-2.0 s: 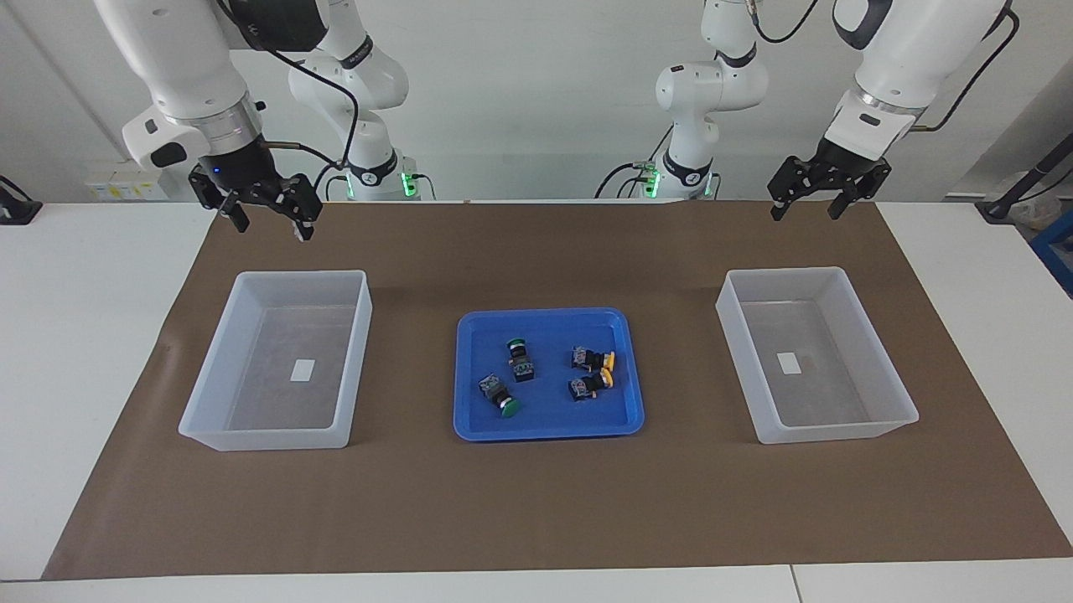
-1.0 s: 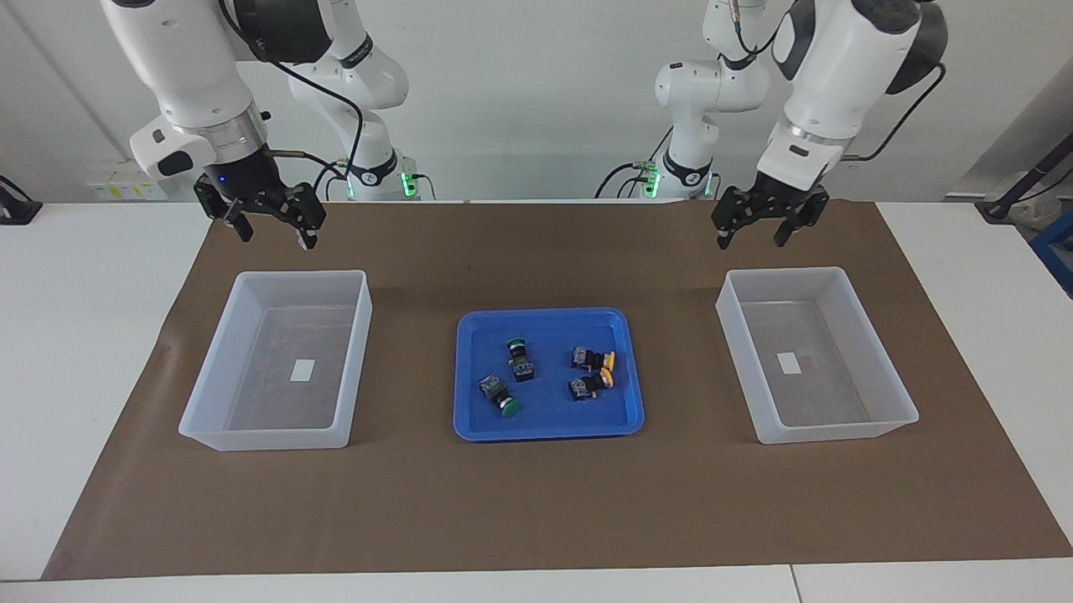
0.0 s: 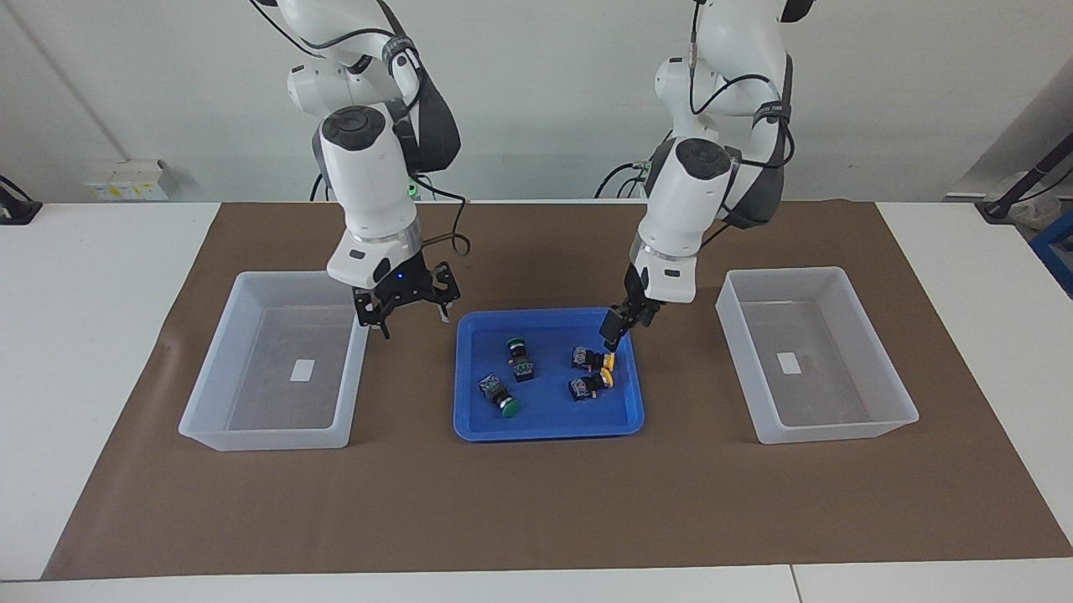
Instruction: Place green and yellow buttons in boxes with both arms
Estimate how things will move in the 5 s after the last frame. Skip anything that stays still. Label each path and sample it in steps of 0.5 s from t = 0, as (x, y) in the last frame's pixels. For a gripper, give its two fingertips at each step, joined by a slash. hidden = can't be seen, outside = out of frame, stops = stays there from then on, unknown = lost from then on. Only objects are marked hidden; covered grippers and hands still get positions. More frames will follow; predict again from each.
green push button: (500, 395) (500, 395) (500, 395) (500, 395) (498, 397) (494, 392) (415, 360) (327, 345) (290, 359) (282, 380) (280, 389)
yellow push button: (593, 360) (593, 360) (593, 360) (593, 360) (593, 362) (595, 363) (622, 371) (700, 356) (795, 346) (814, 362) (803, 377)
robot's left gripper: (614, 348)/(645, 326) (596, 377)/(618, 347) (588, 378)/(608, 349) (586, 379)/(603, 350) (591, 378)/(599, 363) (592, 378)/(599, 365) (616, 390)/(624, 375) (695, 370)/(708, 356) (785, 353)/(804, 347) (810, 369)/(831, 369) (792, 385)/(812, 386)
robot's right gripper: (388, 334)/(441, 319) (451, 374)/(497, 351) (476, 403)/(515, 377) (485, 404)/(514, 383) (484, 404)/(512, 385) (490, 399)/(506, 387) (407, 358)/(429, 349) (307, 337)/(331, 333) (283, 352)/(305, 350) (276, 379)/(297, 378) (265, 384)/(294, 383)

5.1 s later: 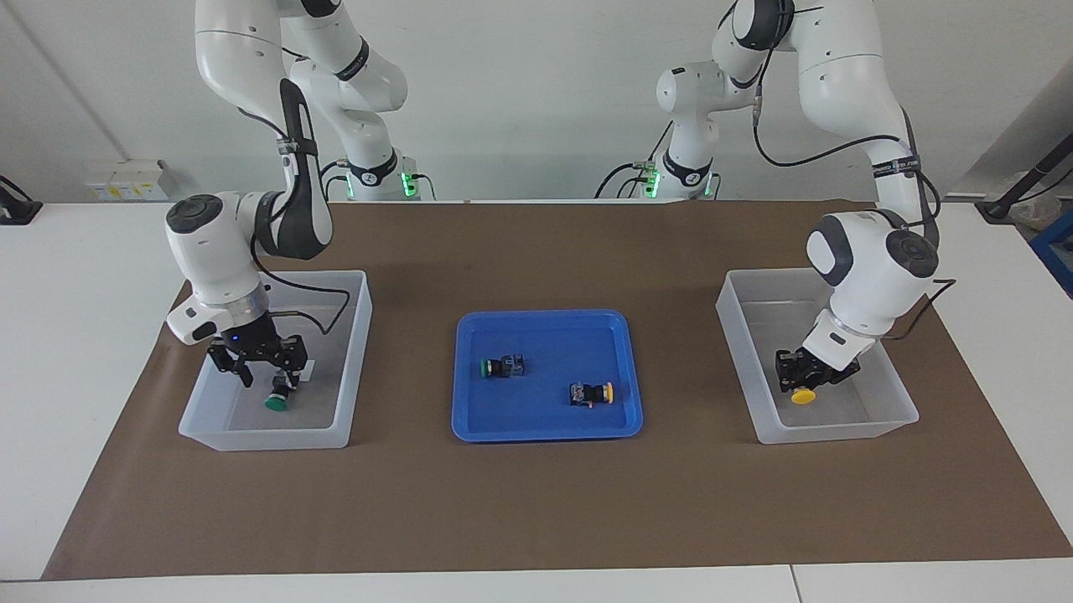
green push button: (503, 367) (503, 367) (503, 367) (503, 367) (503, 367) (503, 367) (503, 367) (502, 367) (495, 367) (440, 344) (373, 321)
robot's left gripper: (788, 389)/(807, 390) (792, 388)/(811, 389) (809, 376)/(852, 378) (790, 338)/(832, 336) (748, 335)/(788, 327) (749, 338)/(788, 329) (737, 350)/(772, 338) (667, 372)/(690, 350) (627, 382)/(642, 358) (581, 379)/(595, 356) (574, 390)/(586, 368)
robot's right gripper: (253, 384)/(293, 383) (258, 370)/(314, 366) (385, 336)/(438, 339) (445, 317)/(489, 333) (469, 318)/(504, 344) (490, 333)/(517, 364) (498, 344)/(521, 373) (502, 354)/(517, 375) (503, 360)/(510, 371) (444, 334)/(454, 345) (379, 308)/(393, 316)

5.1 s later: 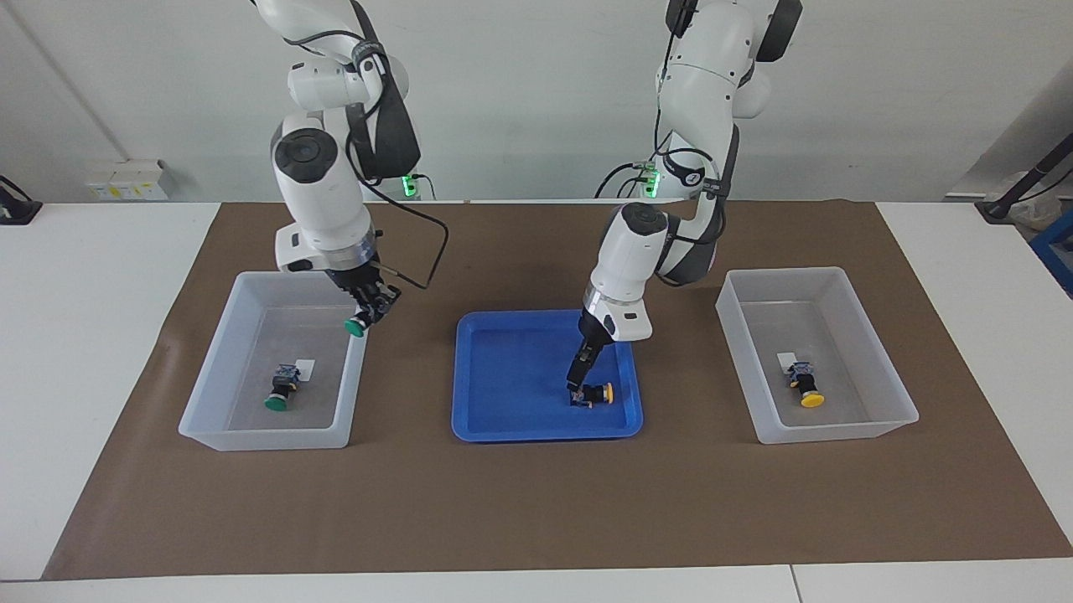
green push button: (365, 318) (311, 323) (310, 342) (317, 356) stops
yellow push button: (592, 394) (592, 394) (593, 396) (593, 397) (594, 393) (595, 387) (601, 387) (633, 384) (707, 366) (777, 350) (817, 347)
robot's left gripper: (574, 391)/(586, 369) (575, 393)/(586, 372) (587, 403)/(596, 380) (589, 408)/(597, 385) (592, 409)/(599, 387) (594, 404)/(598, 392) (594, 407)/(600, 395) (619, 408)/(628, 392) (693, 393)/(706, 379) (763, 361)/(781, 352) (824, 352)/(845, 349)
robot's right gripper: (367, 307)/(381, 314) (310, 311)/(327, 313) (301, 336)/(317, 334) (312, 350)/(328, 348) (307, 350)/(332, 347) (265, 337)/(315, 339) (232, 284)/(286, 293) (226, 243)/(282, 253) (229, 231)/(285, 241) stops

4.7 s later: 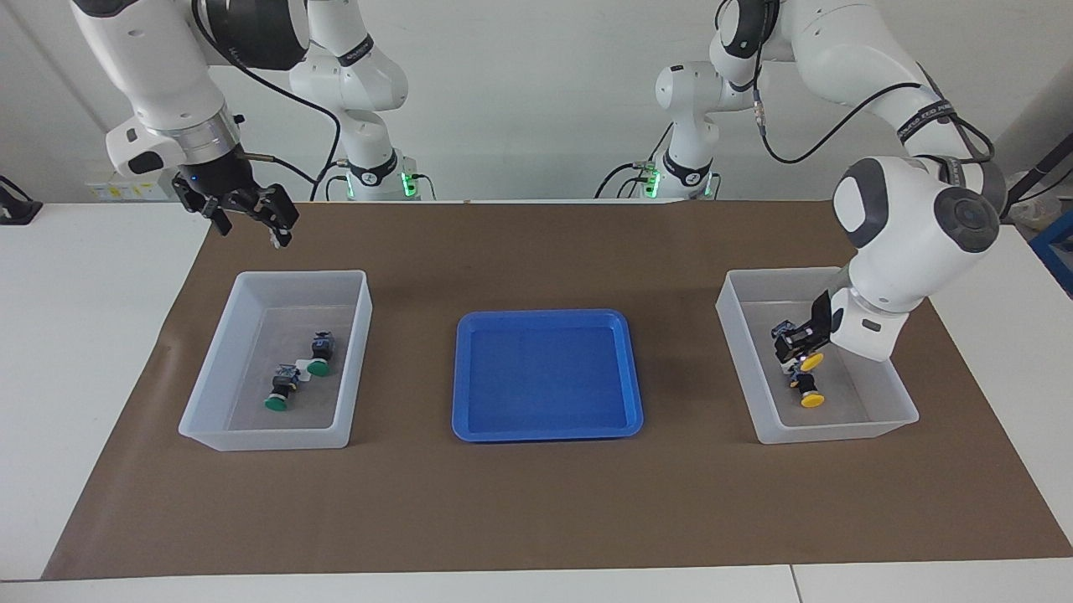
yellow push button: (798, 345) (827, 349) (834, 349) (832, 347) (827, 366) stops
robot's left gripper: (784, 358)/(803, 351) (831, 354)/(853, 352) (813, 357)/(834, 358) (821, 355)/(842, 357) (815, 356)/(843, 359) (818, 350)/(859, 353) (809, 322)/(853, 322) (794, 291)/(839, 290) (806, 231)/(855, 231) (767, 242)/(816, 242) (768, 239)/(823, 238)

